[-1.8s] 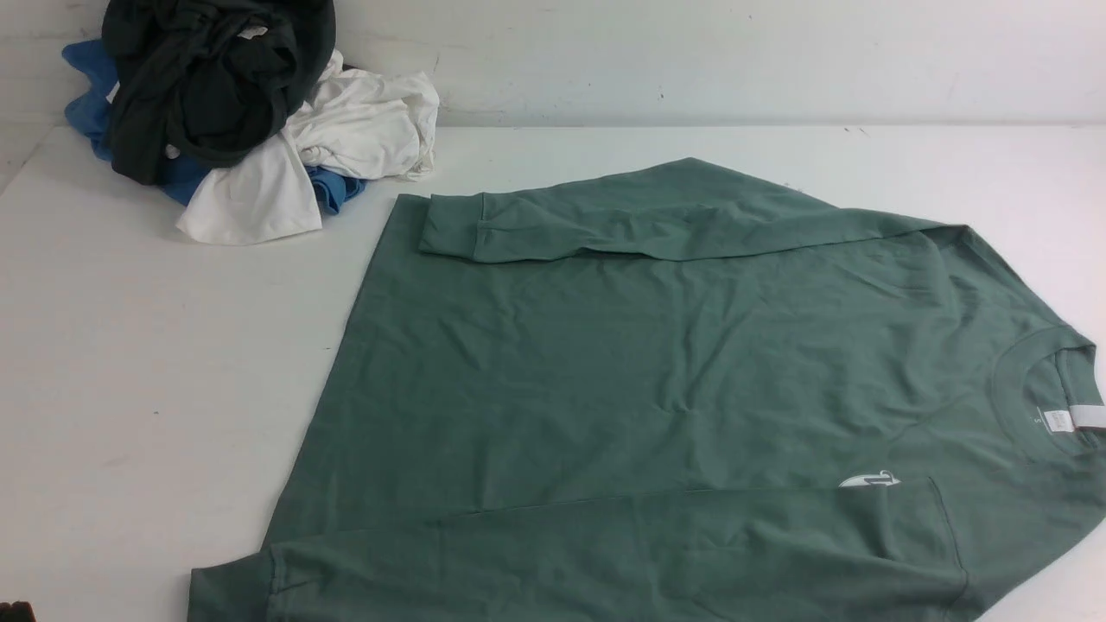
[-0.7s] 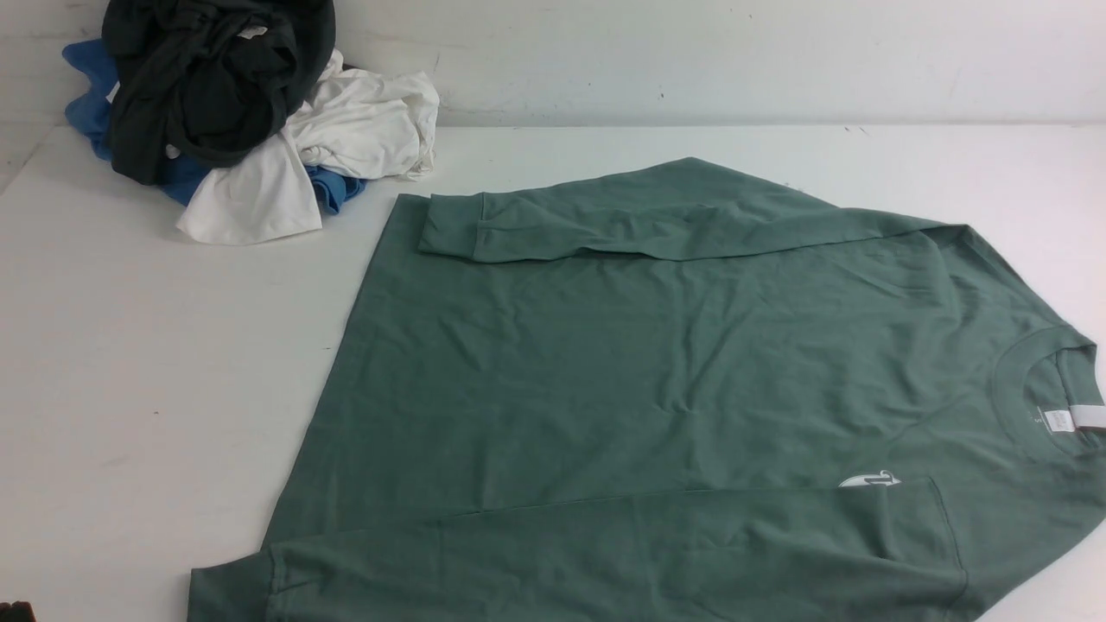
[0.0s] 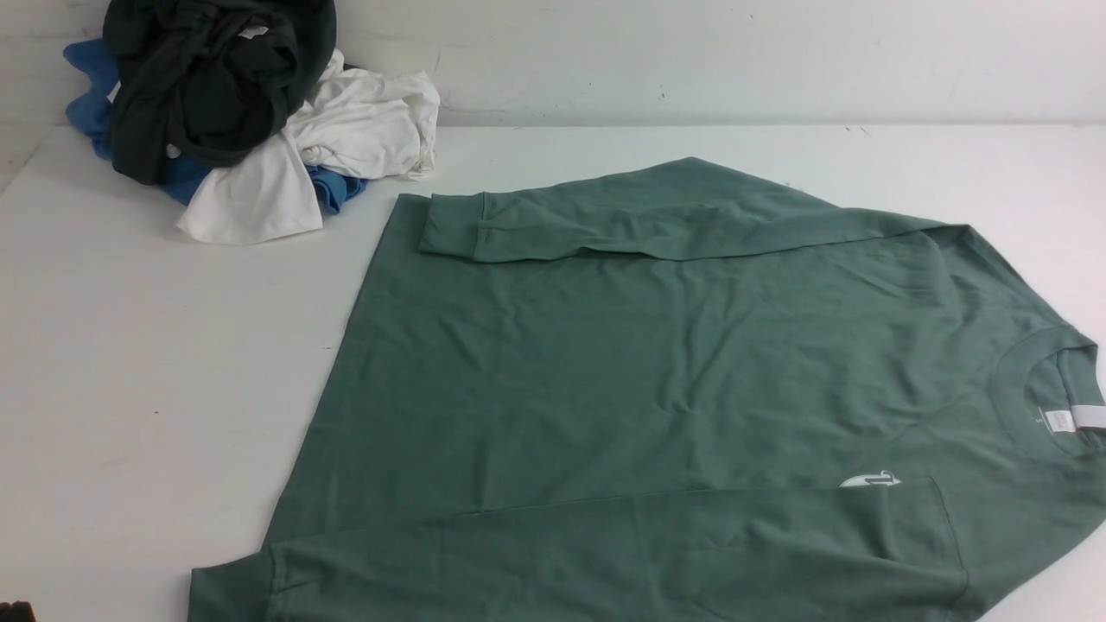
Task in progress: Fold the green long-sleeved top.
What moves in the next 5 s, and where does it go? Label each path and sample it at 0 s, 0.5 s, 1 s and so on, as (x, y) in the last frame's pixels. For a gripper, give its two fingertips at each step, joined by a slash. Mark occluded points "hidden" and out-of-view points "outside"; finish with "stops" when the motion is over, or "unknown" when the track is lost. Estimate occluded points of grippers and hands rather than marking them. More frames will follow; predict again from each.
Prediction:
robot's left gripper: outside (117, 597)/(117, 597) (120, 575)/(121, 575) (96, 458)/(97, 459) (124, 526)/(149, 535) (142, 535)/(224, 555) (205, 574)/(243, 581) (223, 562)/(226, 562) (255, 444)/(258, 445) (253, 433)/(256, 434) (254, 428)/(258, 430)
robot's right gripper: outside outside outside outside (1062, 511)/(1062, 511) (1054, 511)/(1054, 511) (1050, 498)/(1050, 498) (1050, 497)/(1050, 497) (1075, 474)/(1075, 474) (938, 480)/(961, 476) (872, 488)/(921, 479)

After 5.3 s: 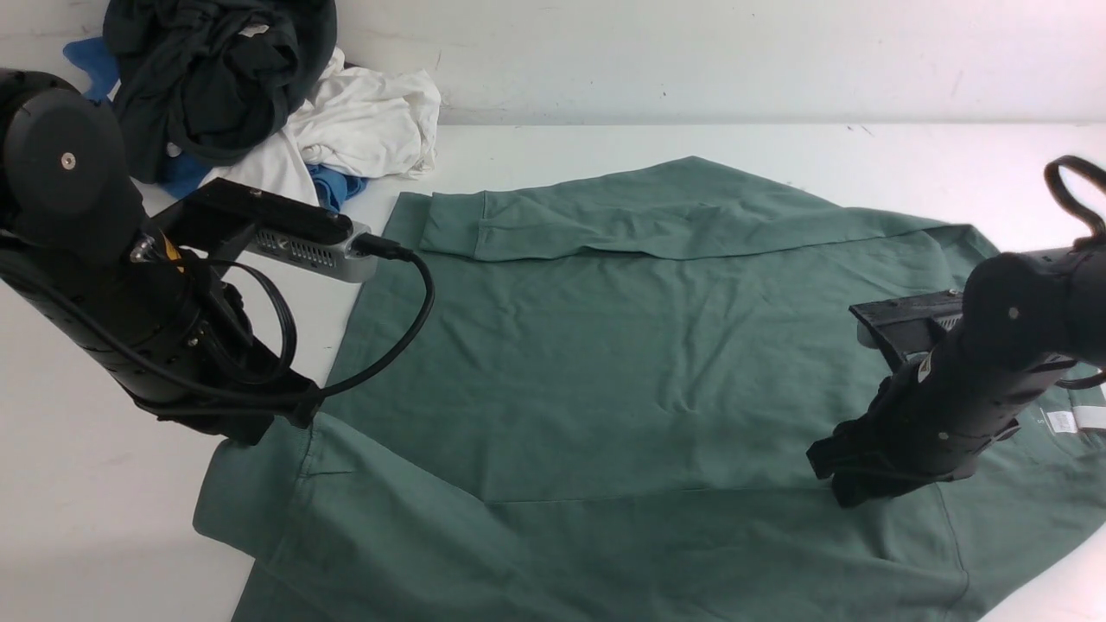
robot's left gripper: (255, 429)/(258, 430) (258, 422)/(262, 423) (278, 286)/(282, 287) (361, 217)/(364, 218) (396, 273)/(399, 274) (352, 256)/(401, 272) (361, 200)/(421, 215) (431, 216)/(484, 213) (408, 233)/(458, 227) (442, 233)/(458, 232) (426, 206)/(478, 208)
robot's right gripper: (843, 495)/(885, 485) (879, 482)/(881, 482) (988, 447)/(990, 447) (1002, 441)/(1004, 440) (986, 425)/(988, 425) (941, 408)/(982, 399) (959, 258)/(1024, 244) (982, 314)/(1048, 297) (981, 326)/(1048, 311) stops

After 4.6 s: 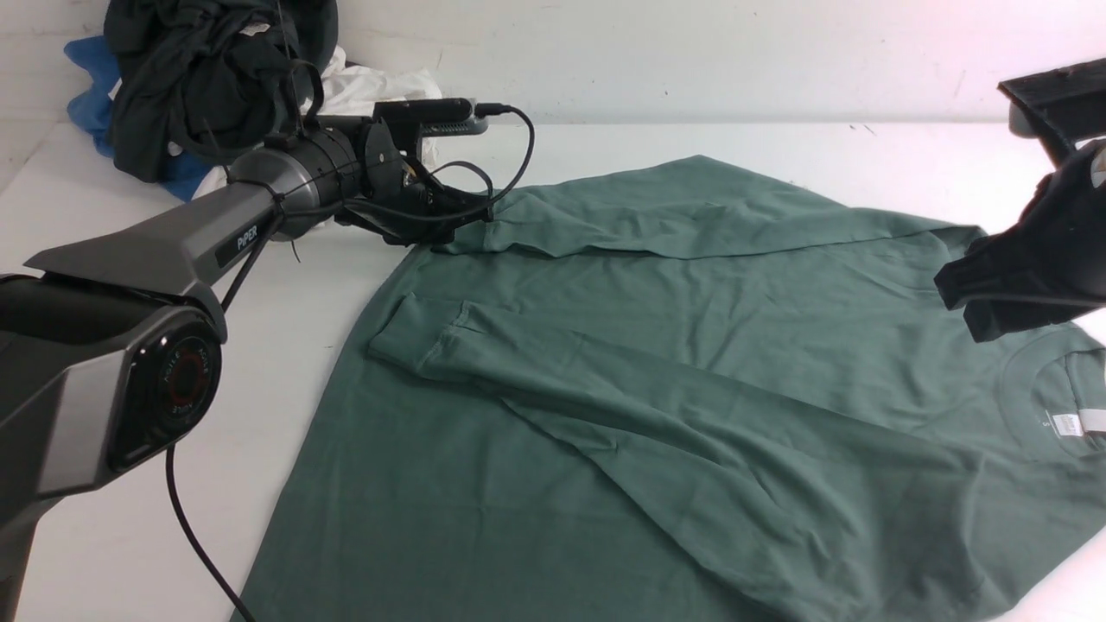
robot's left gripper: (445, 233)/(460, 232) (425, 208)/(482, 209) (444, 234)/(478, 234) (460, 220)/(461, 221) (445, 141)/(445, 141) (396, 122)/(396, 122) (349, 284)/(349, 284) (335, 384)/(366, 391) (337, 390)/(397, 438) (239, 592)/outside (225, 596)/outside
robot's right gripper: (980, 327)/(1046, 310) (979, 327)/(1045, 311) (979, 327)/(1044, 310) (979, 327)/(1044, 310) (970, 311)/(1034, 294) (971, 298)/(1035, 280) (988, 296)/(1053, 276) (982, 297)/(1047, 278) (942, 314)/(1001, 291) (988, 619)/(1039, 571) outside

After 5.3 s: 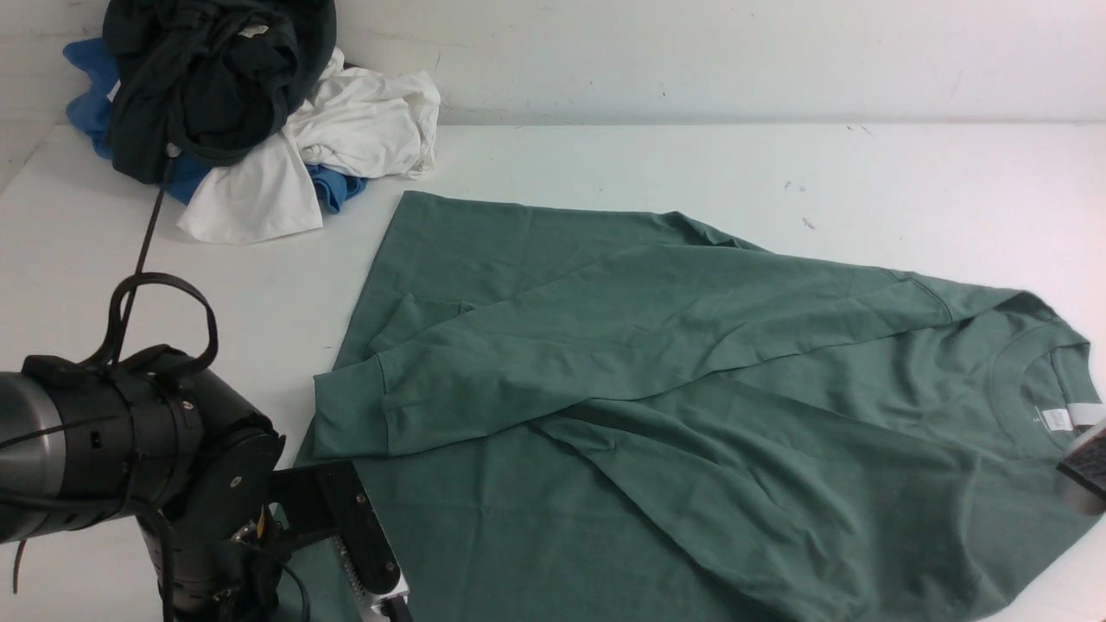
green long-sleeved top: (665, 432) (662, 435) (658, 438) (657, 439) (657, 439) (649, 416) (668, 351) (681, 295) (684, 286) (679, 291) (678, 295)
robot's left gripper: outside (214, 609)/(214, 611) (217, 614)/(218, 616) (225, 614)/(226, 616) (237, 610)/(238, 612) (236, 583)/(237, 584) (267, 339)/(269, 341) (279, 177)/(281, 179) (305, 174)/(308, 176) (325, 200)/(327, 201) (335, 214)/(341, 217)
robot's right gripper: outside outside outside outside/(1038, 583) outside/(1008, 586) (1012, 560)/(1013, 558) (986, 316)/(987, 314) (962, 175)/(963, 175) (907, 176)/(908, 175) (878, 209)/(880, 208) (864, 239)/(870, 237)

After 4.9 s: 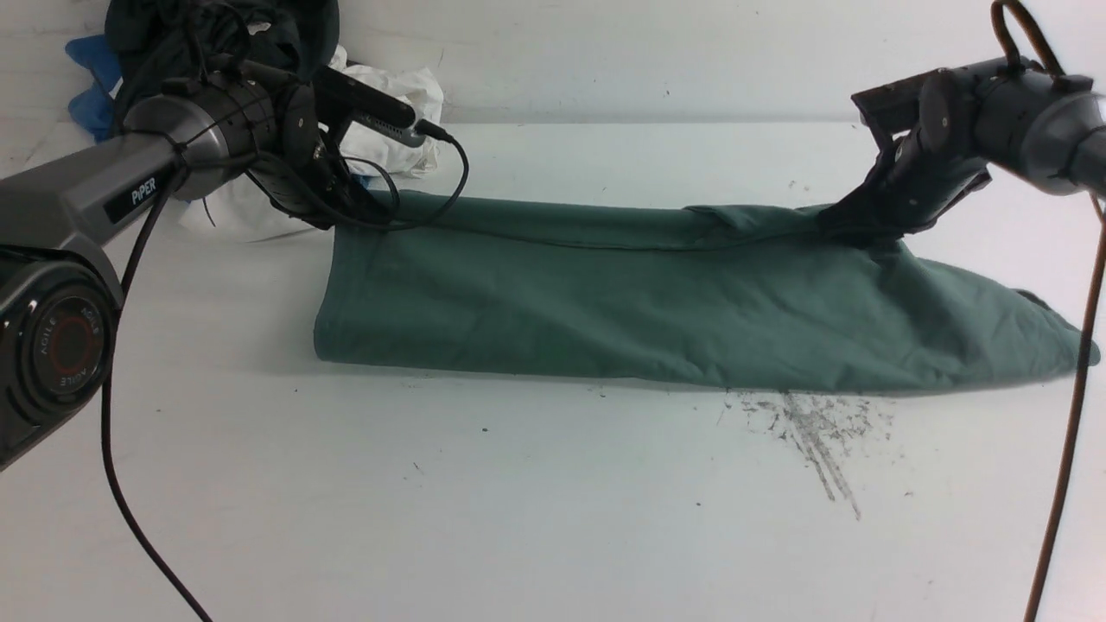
green long-sleeved top: (677, 295) (679, 295) (680, 295) (681, 295) (687, 289) (693, 282) (697, 278) (699, 278) (699, 278) (731, 278) (859, 288)
robot's left gripper: (335, 214)/(339, 215) (315, 205)/(354, 221) (411, 256)/(425, 263) (414, 270)/(414, 270) (411, 307)/(411, 307) (413, 310)/(413, 310) (414, 311)/(416, 312) (414, 313)/(415, 314) (416, 315)/(418, 315) (416, 316)/(417, 316) (371, 163)/(373, 164)
robot's right gripper: (865, 236)/(869, 234) (849, 230)/(886, 223) (735, 215)/(761, 208) (663, 259)/(664, 259) (663, 178)/(663, 178) (740, 151)/(747, 152) (912, 150)/(965, 148) (960, 289)/(1020, 295) (960, 292)/(1009, 300) (1023, 247)/(1039, 246) (1099, 65)/outside

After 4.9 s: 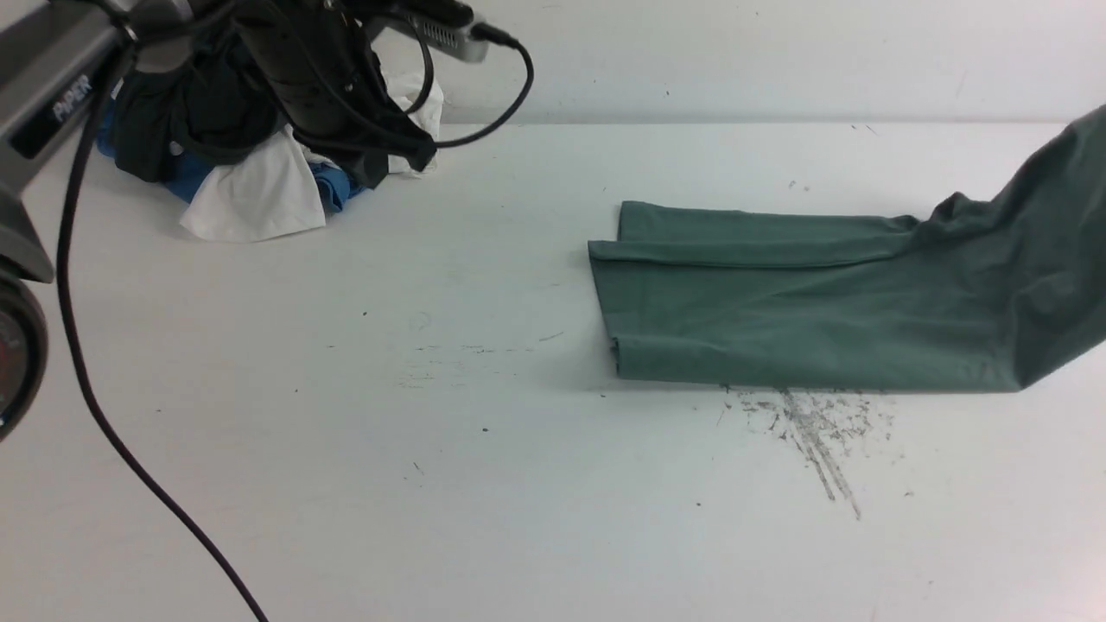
green long-sleeved top: (878, 287) (785, 294) (746, 296) (745, 295) (741, 295) (693, 303) (643, 311) (621, 314) stops
robot's left gripper: (376, 181)/(378, 182) (367, 153)/(369, 154) (367, 154)/(369, 155) (436, 180)/(438, 180) (609, 348)/(610, 349) (516, 352)/(517, 353) (472, 277)/(473, 278) outside (1, 259)/(4, 261) outside outside
robot's right gripper: outside (679, 174)/(692, 172) (561, 232)/(597, 231) (678, 131)/(708, 120) (765, 212)/(765, 212) (729, 273)/(729, 273) (665, 278)/(665, 278) outside outside outside outside

